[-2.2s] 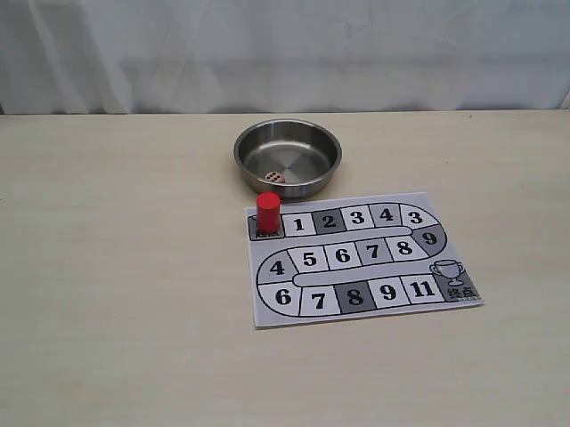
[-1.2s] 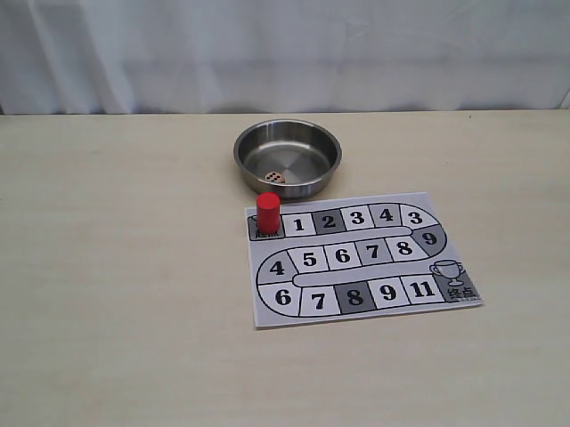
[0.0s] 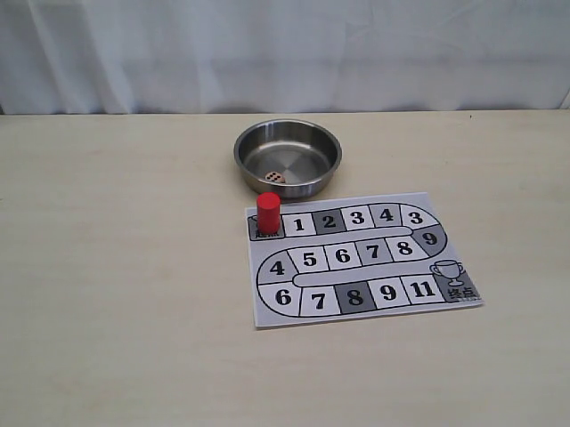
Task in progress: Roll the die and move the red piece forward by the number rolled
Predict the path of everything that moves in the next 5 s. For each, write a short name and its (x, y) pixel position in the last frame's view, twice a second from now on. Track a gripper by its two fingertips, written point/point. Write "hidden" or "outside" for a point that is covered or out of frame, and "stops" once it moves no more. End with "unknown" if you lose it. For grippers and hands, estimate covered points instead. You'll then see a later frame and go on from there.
robot's right gripper: outside outside (547, 61)/outside (480, 69)/(511, 67) (363, 91)/(401, 79) (277, 106)/(312, 103) (262, 137)/(296, 147) (263, 149)/(293, 158) (256, 157)/(287, 166) (258, 167)/(288, 177) (262, 171)/(292, 180)

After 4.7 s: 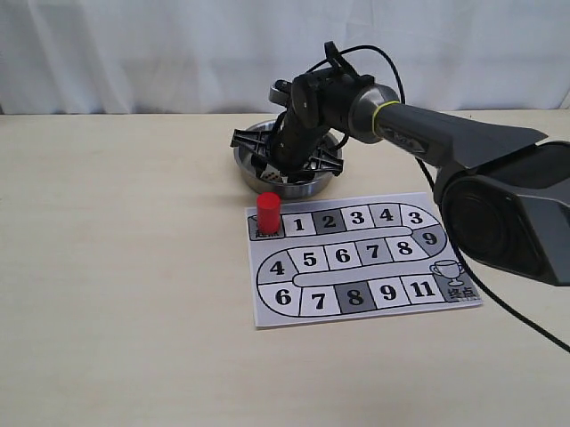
wooden die: (272, 179) (272, 181) (273, 184) (275, 187) (275, 188) (275, 188) (274, 187) (271, 181) (281, 153) (320, 142) (394, 186)
robot's right gripper: (261, 170)/(292, 179) (262, 174)/(292, 182) (272, 176)/(282, 179) (279, 164)/(286, 166) (273, 170)/(307, 178) (265, 176)/(298, 186) (259, 177)/(292, 189) (261, 173)/(286, 182) (271, 142)/(296, 149) (306, 136)/(333, 134) (355, 173)/(385, 168)

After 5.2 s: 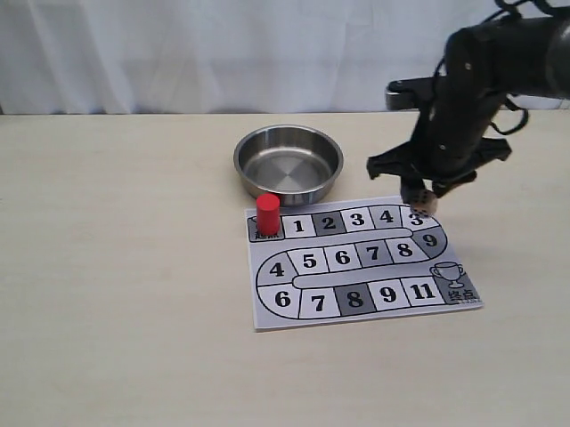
wooden die: (424, 204) (504, 238) (382, 231) (328, 219) stops
robot's right gripper: (402, 195)/(434, 191) (486, 227)/(520, 223) (368, 221)/(424, 230) (379, 214)/(441, 219) (385, 210)/(443, 214) (343, 219)/(346, 219) (345, 233)/(348, 233) (345, 245)/(348, 244) (346, 241)/(349, 241) (294, 215)/(328, 205) (246, 190)/(289, 179)

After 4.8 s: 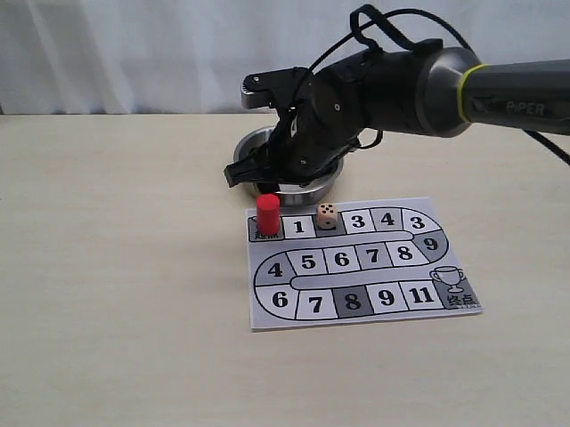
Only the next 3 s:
red cylindrical game piece: (268, 214) (268, 214) (268, 214) (268, 214) (266, 215) (284, 204) (292, 218)
robot's right gripper: (258, 187)/(294, 178) (244, 200)/(285, 189) (246, 208)/(284, 197) (249, 208)/(281, 199) (253, 215)/(278, 208) (270, 204)/(296, 197) (278, 219)/(303, 211)

